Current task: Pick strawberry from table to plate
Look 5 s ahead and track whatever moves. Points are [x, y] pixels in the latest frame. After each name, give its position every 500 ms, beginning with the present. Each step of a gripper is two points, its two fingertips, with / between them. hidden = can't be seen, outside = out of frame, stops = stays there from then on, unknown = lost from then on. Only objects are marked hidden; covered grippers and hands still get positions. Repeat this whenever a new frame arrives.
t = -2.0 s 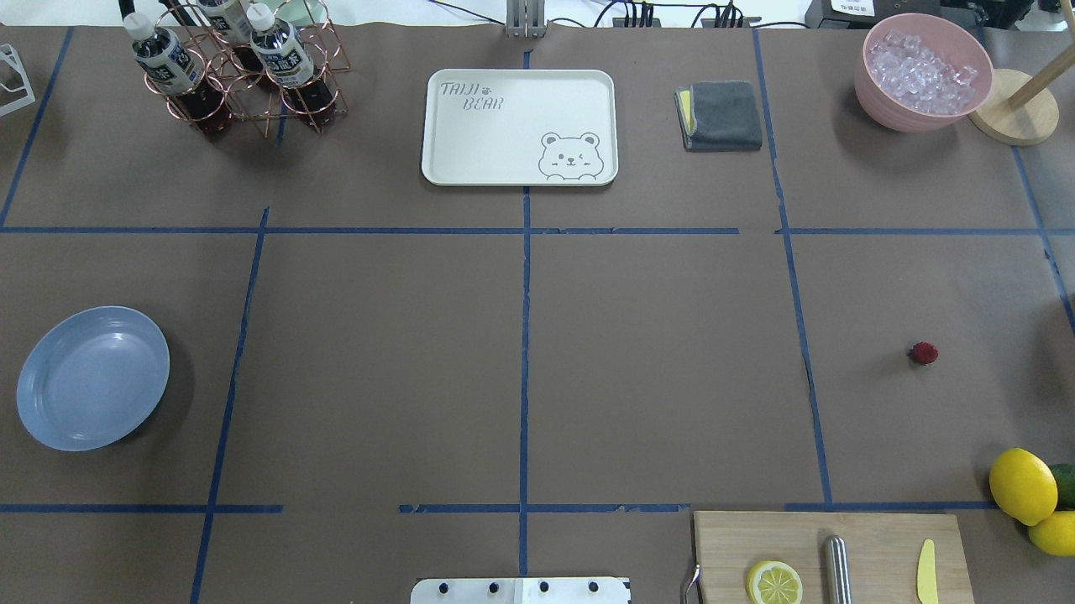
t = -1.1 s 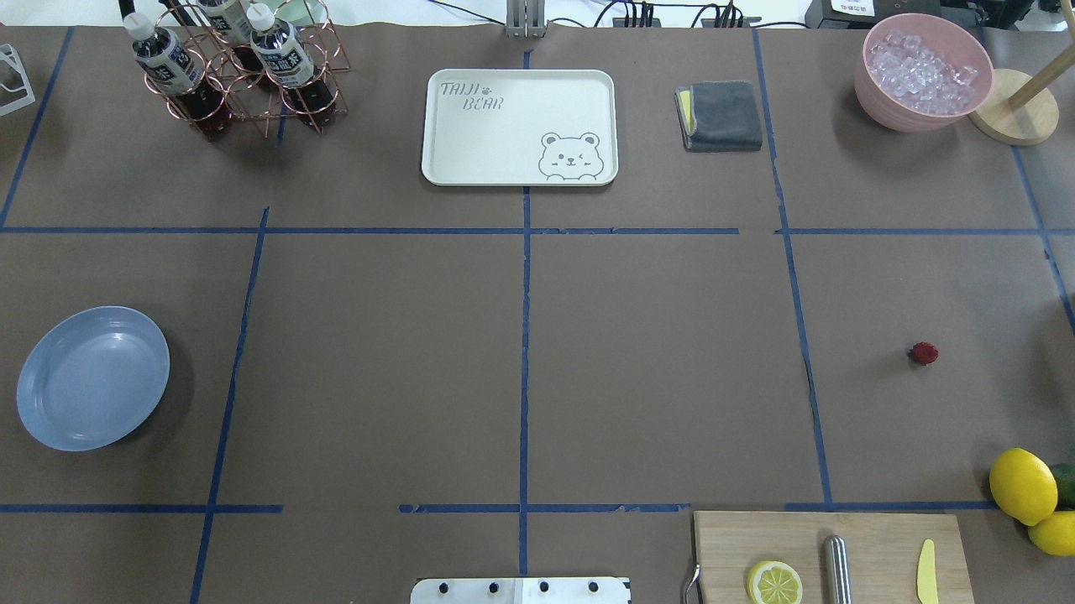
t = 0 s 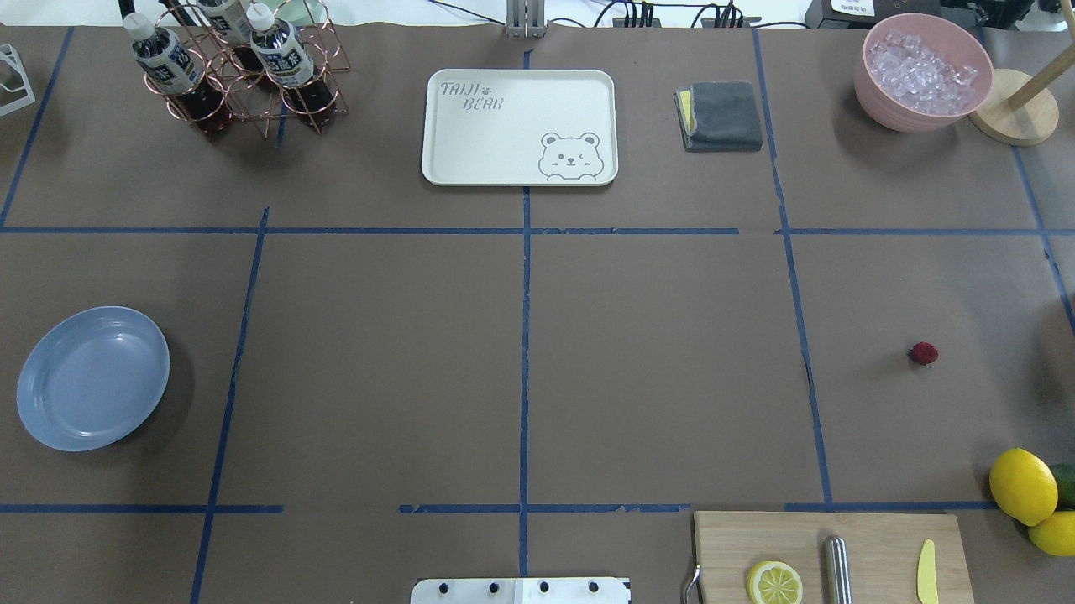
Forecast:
blue plate: [94, 377] [94, 377] [94, 377] [94, 377] [96, 378] [152, 369] [267, 348] [382, 327] [455, 339] [514, 361] [529, 371]
left gripper: outside outside [29, 322]/[27, 329] [44, 343]/[40, 349] [50, 350]/[46, 356] [102, 345]/[99, 350] [210, 329]/[207, 334] [319, 313]/[315, 318] [393, 323]/[390, 328] [458, 341]/[454, 347] [477, 348]/[474, 355]

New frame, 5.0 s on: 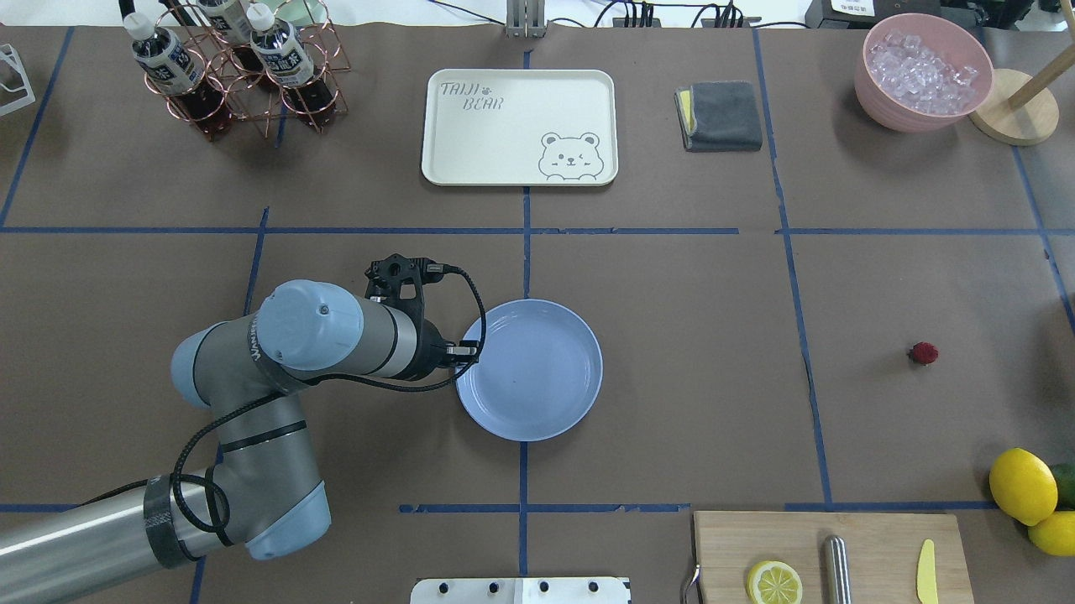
left gripper: [477, 349]/[474, 356] [475, 332]/[471, 341] [388, 277]/[384, 288] [117, 176]/[112, 186] outside outside outside outside outside outside outside
right gripper: outside outside outside outside outside [1068, 238]/[1073, 248] [975, 286]/[978, 297] [908, 331]/[913, 344] [898, 344]/[903, 357] stops

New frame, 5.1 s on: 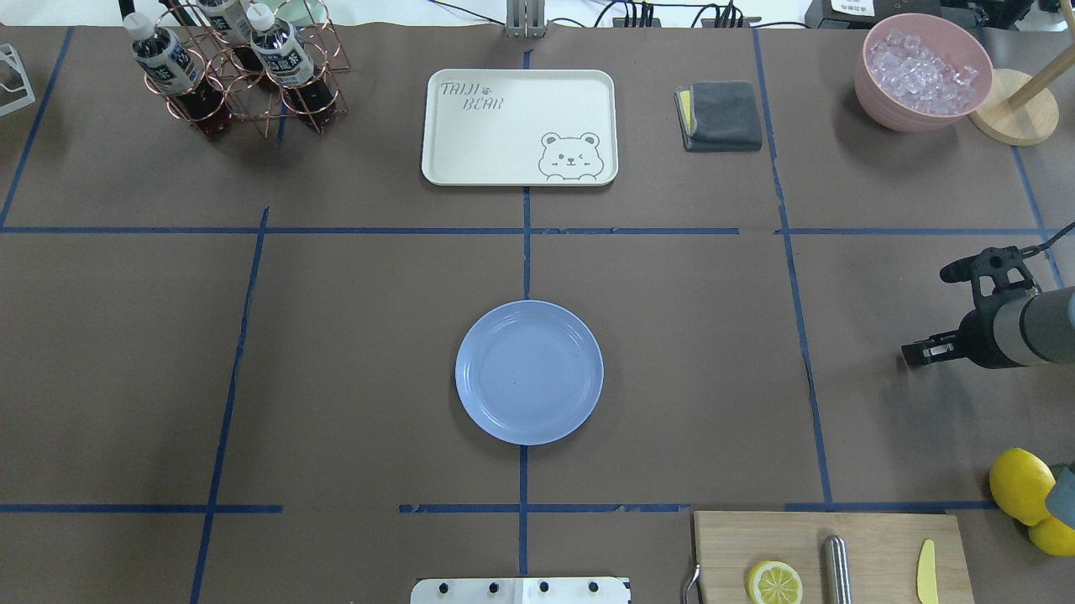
red strawberry: hidden hidden [746, 305] hidden hidden hidden hidden hidden hidden [532, 366] [532, 366]
right gripper: [904, 349]/[909, 364] [886, 335]/[891, 349] [749, 290]/[752, 307] [668, 300]/[670, 319] [598, 319]/[599, 338] [528, 338]/[528, 357] [519, 345]/[519, 364] [519, 351]/[519, 372] [516, 341]/[516, 364] [549, 226]/[549, 246] [801, 158]/[802, 176]

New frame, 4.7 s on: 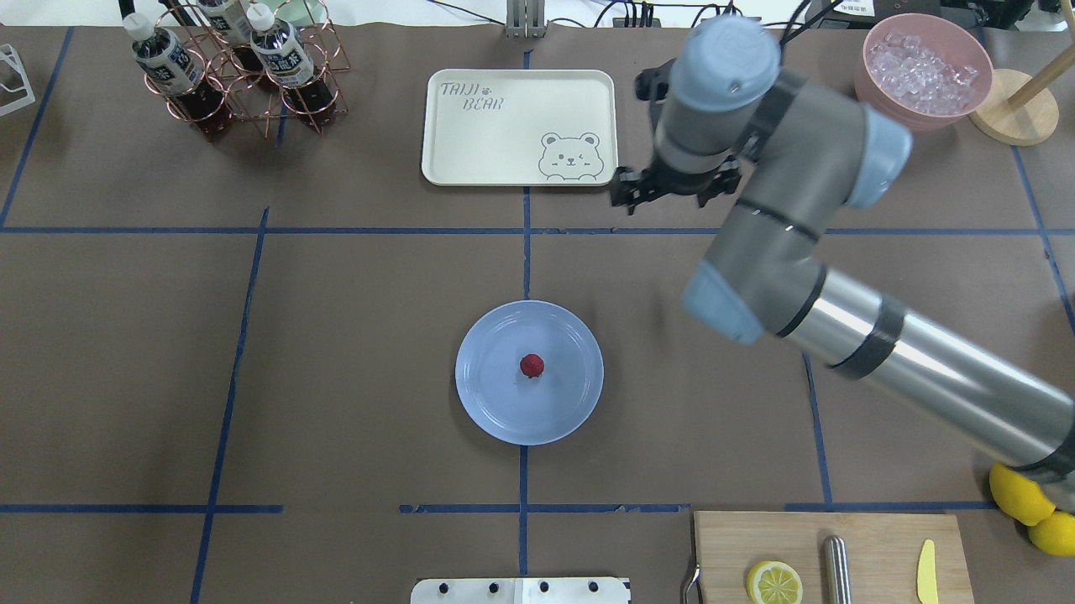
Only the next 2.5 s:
right gripper: [613, 180]/[613, 200] [901, 146]/[904, 163] outside outside outside outside

